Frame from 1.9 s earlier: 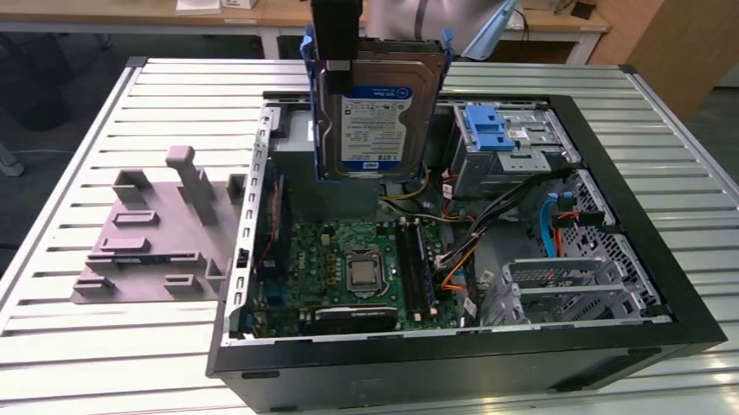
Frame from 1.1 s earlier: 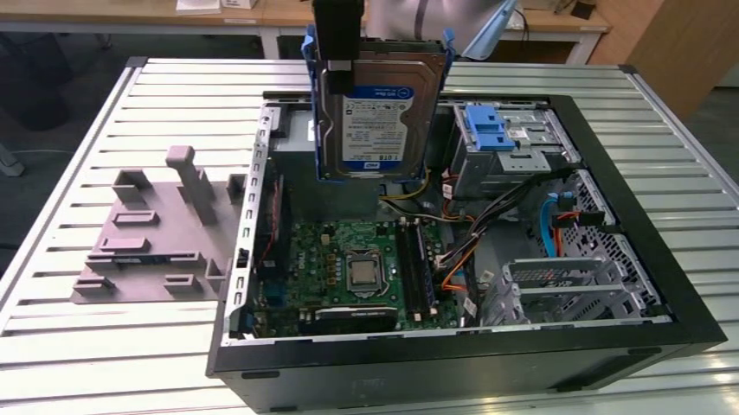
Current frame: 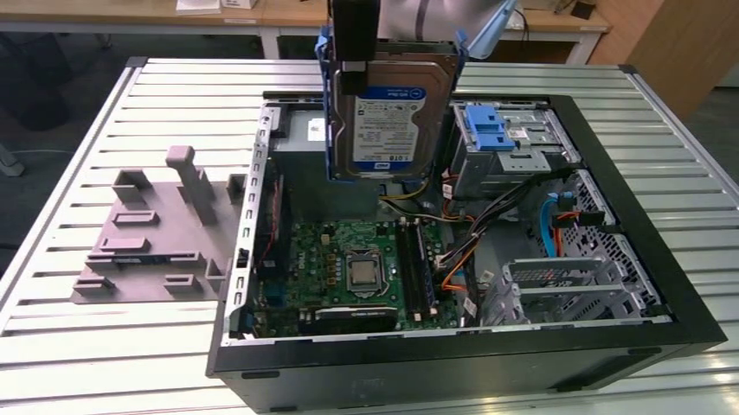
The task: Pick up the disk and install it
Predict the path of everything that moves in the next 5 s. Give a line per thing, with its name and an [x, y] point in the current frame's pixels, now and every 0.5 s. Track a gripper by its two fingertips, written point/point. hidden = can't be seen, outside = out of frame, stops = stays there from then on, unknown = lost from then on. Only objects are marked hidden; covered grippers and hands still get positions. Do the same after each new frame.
hard disk in blue caddy: [388, 112] [390, 120] [394, 128] [400, 130] [406, 132] [410, 134] [416, 136] [421, 139] [423, 141] stops
gripper: [355, 74]/[356, 92] [356, 82]/[357, 101] [358, 90]/[359, 110] [365, 93]/[367, 114] [371, 92]/[373, 113] [373, 97]/[375, 118] [376, 101]/[378, 123] [384, 101]/[387, 123] stops

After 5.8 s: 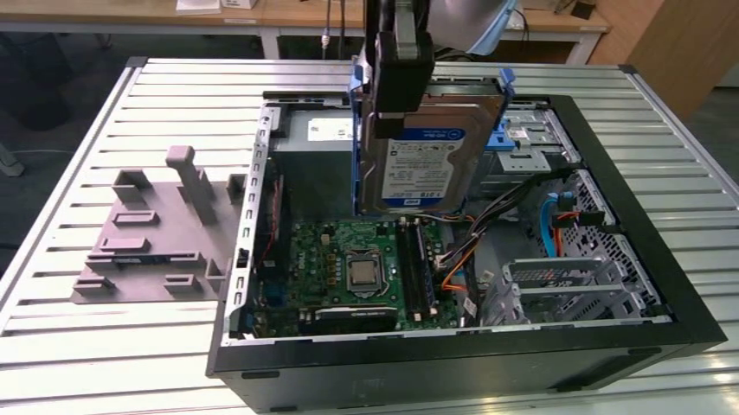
hard disk in blue caddy: [425, 148] [436, 151] [446, 155] [450, 160] [456, 166] [463, 171] [475, 173] [483, 175] [487, 182] [494, 187] [507, 188]
gripper: [387, 111]/[389, 134] [396, 115]/[400, 138] [409, 117]/[413, 140] [413, 123]/[417, 147] [415, 130]/[420, 155] [424, 133]/[429, 158] [438, 135]/[443, 159] [443, 139]/[449, 164] [446, 146]/[452, 172] [455, 149]/[462, 176] [467, 150]/[475, 177]

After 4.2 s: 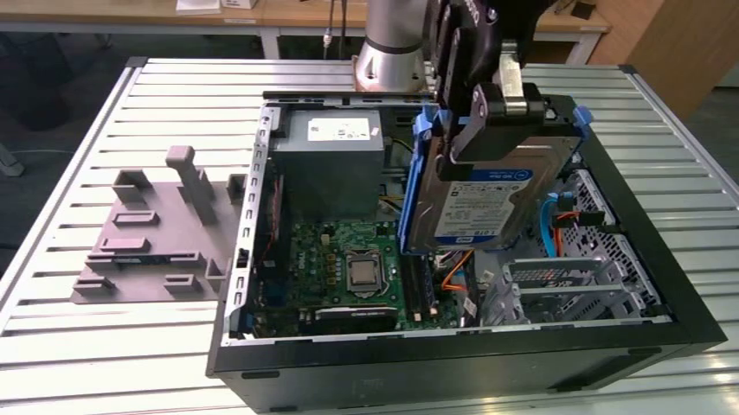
hard disk in blue caddy: [488, 184] [499, 187] [510, 189] [514, 195] [522, 199] [532, 201] [542, 204] [551, 207] [555, 210] [566, 210] [580, 210]
gripper: [448, 148]/[454, 174] [461, 150]/[469, 176] [469, 153]/[477, 179] [472, 159]/[481, 186] [474, 161]/[482, 188] [482, 166]/[490, 194] [501, 168]/[510, 195] [511, 168]/[521, 196] [515, 173]/[525, 201] [527, 174]/[538, 201] [543, 173]/[554, 201]

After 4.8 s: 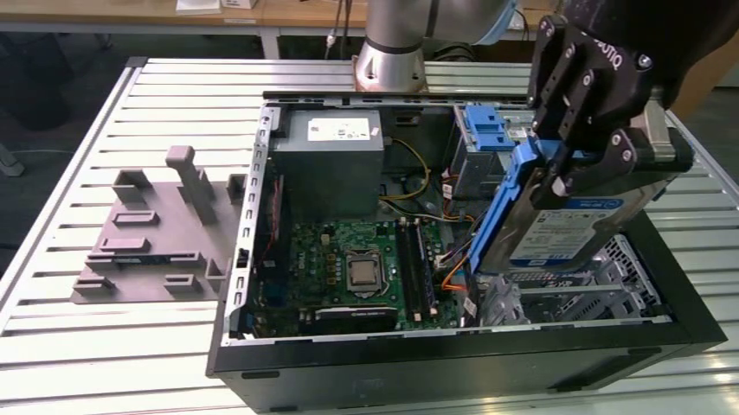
hard disk in blue caddy: [574, 210] [585, 210] [595, 210] [599, 210] [605, 211] [610, 213] [615, 214] [616, 216] [616, 218] stops
gripper: [537, 173]/[548, 201] [551, 173]/[563, 201] [560, 173]/[572, 200] [565, 174]/[577, 202] [571, 176]/[584, 203] [579, 178]/[593, 205] [585, 179]/[599, 207] [587, 181]/[601, 209] [587, 184]/[601, 211] stops

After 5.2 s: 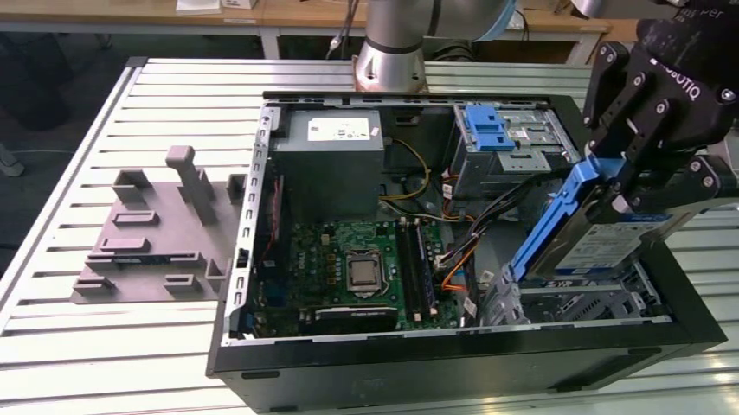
hard disk in blue caddy: [614, 224] [612, 226] [610, 228] [607, 230] [606, 231] [605, 233] [604, 233] [601, 235] [597, 239] [594, 241] [593, 244]
gripper: [586, 188]/[600, 216] [584, 191]/[598, 218] [583, 193]/[596, 220] [580, 196]/[594, 223] [579, 198]/[592, 225] [579, 198]/[592, 225] [578, 199]/[592, 226] [576, 202]/[589, 229] [573, 206]/[586, 232] [571, 208]/[584, 235] [569, 211]/[582, 237]

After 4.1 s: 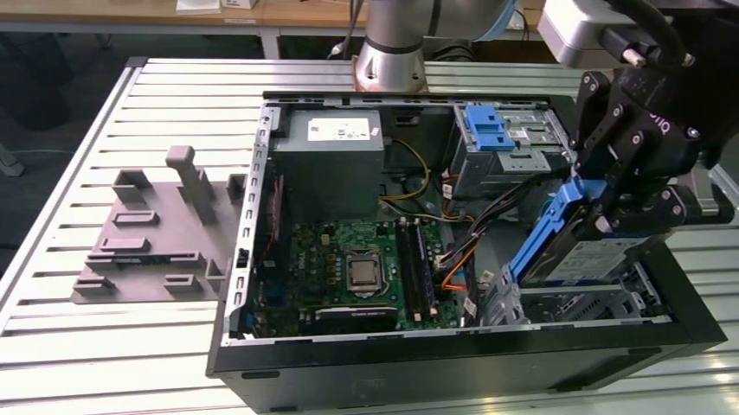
hard disk in blue caddy: [596, 240] [594, 242] [592, 244] [590, 246] [589, 248] [587, 250] [584, 253] [581, 256] [580, 258] stops
gripper: [573, 206]/[585, 233] [571, 209]/[583, 235] [569, 211]/[581, 238] [568, 213]/[580, 240] [566, 215]/[578, 241] [565, 217]/[576, 243] [562, 220]/[574, 246] [560, 223]/[571, 249] [558, 226]/[569, 252] stops

